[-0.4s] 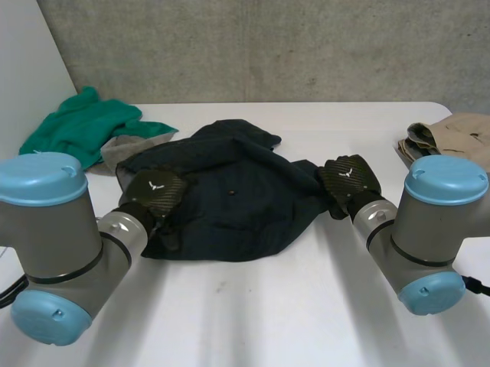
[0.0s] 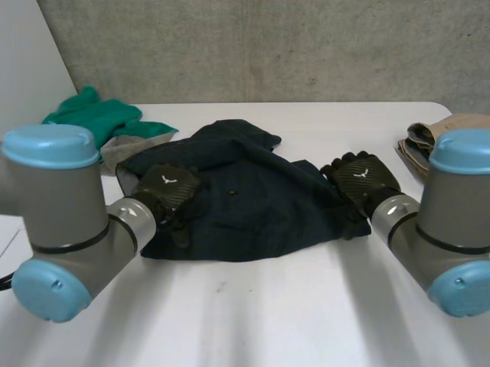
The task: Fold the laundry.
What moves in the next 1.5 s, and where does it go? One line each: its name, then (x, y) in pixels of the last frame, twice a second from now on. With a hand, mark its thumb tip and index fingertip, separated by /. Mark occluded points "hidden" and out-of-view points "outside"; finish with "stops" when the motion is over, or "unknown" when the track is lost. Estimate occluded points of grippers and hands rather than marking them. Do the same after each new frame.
dark navy shorts: (234, 197) (224, 182) (235, 197) (247, 211)
left gloved robot hand: (182, 243)/(207, 182) (152, 164)/(155, 122) (199, 156)/(215, 102) (246, 148)/(276, 81)
right gloved robot hand: (347, 236)/(321, 172) (363, 248)/(336, 183) (367, 236)/(341, 169) (371, 224)/(345, 155)

